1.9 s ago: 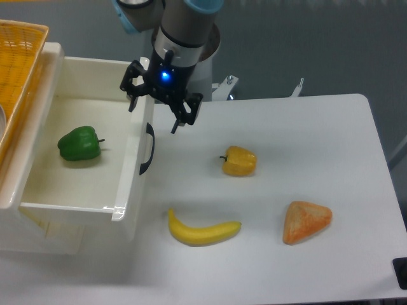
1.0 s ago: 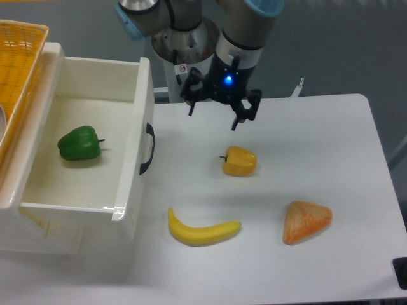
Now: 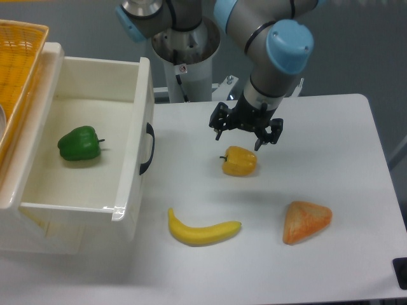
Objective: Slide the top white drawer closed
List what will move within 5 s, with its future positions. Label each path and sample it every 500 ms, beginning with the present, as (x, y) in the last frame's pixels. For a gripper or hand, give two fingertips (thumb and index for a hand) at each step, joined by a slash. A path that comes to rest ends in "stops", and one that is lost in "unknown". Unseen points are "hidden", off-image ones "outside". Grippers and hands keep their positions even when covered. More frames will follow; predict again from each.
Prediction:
top white drawer: (86, 143) (86, 143) (86, 143) (86, 143) (86, 143) (83, 145) (77, 144) (71, 144) (65, 143) (62, 143) (62, 143)
green bell pepper: (79, 144) (79, 144) (79, 144) (79, 144) (79, 144) (74, 146) (67, 144) (59, 144) (54, 143) (50, 142) (50, 142)
yellow wicker basket: (17, 73) (17, 73) (17, 73) (17, 73) (17, 73) (17, 73) (16, 72) (15, 71) (13, 68) stops
gripper: (254, 148)/(218, 138) (237, 156)/(203, 149) (214, 167)/(181, 158) (204, 170)/(171, 160) (199, 174)/(166, 164) (192, 175)/(159, 164) (186, 176)/(152, 164) (177, 176)/(144, 163) (171, 176)/(138, 162) (163, 173)/(129, 158) (190, 175)/(156, 161)

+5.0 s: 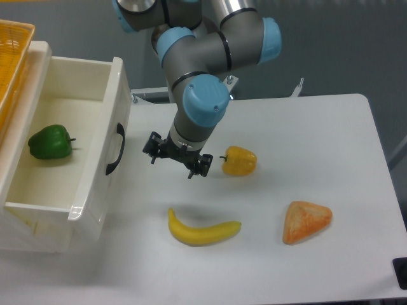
top white drawer: (62, 143) (62, 143) (62, 143) (62, 143) (62, 143) (62, 143) (58, 142) (51, 140) (45, 139) (39, 138) (34, 138)
green bell pepper: (50, 142) (50, 142) (50, 142) (50, 142) (50, 142) (50, 142) (48, 142) (41, 141) (34, 140) (28, 139) (22, 139)
gripper: (190, 175)/(156, 161) (197, 174)/(163, 164) (184, 178)/(151, 169) (176, 180)/(144, 170) (171, 180)/(139, 169) (168, 180)/(135, 169) (163, 179)/(131, 167) (156, 177)/(123, 164) (150, 177)/(117, 163) (145, 175)/(112, 160) (139, 174)/(106, 159)

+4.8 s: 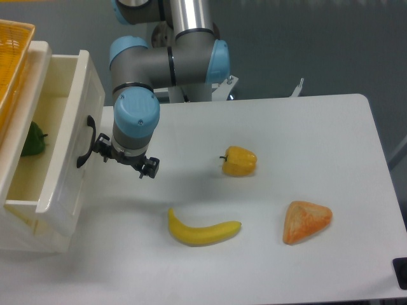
top white drawer: (36, 138) (31, 138) (26, 137) (20, 136) (16, 136) (14, 136) (11, 136) stops
green bell pepper: (24, 139) (19, 139) (14, 138) (10, 138) hidden hidden hidden hidden hidden hidden hidden
human hand: outside outside outside outside outside outside outside outside outside (46, 247)/(66, 195) (57, 235)/(68, 186)
gripper: (140, 174)/(107, 159) (135, 173)/(103, 158) (129, 171)/(97, 155) (123, 169)/(91, 154) (119, 168)/(86, 153) (117, 168)/(84, 152) (114, 168)/(82, 151) (112, 167)/(79, 151) (132, 173)/(99, 158) (187, 182)/(154, 164) (256, 171)/(224, 153)

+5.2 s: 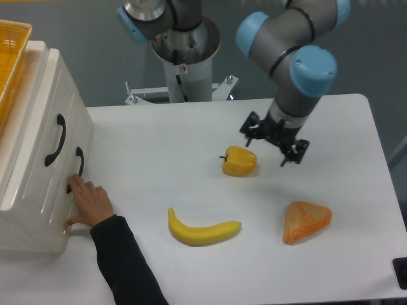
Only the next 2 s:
bottom white drawer: (57, 176) (61, 179) (67, 182) (57, 182) (57, 182)
human hand: (65, 226)/(69, 179) (66, 230)/(74, 186) (71, 236)/(79, 192) (49, 233)/(52, 192) (0, 230)/(0, 187)
gripper: (282, 162)/(250, 144) (322, 144)/(291, 124) (335, 130)/(307, 109) (333, 130)/(304, 109) (329, 132)/(301, 111)

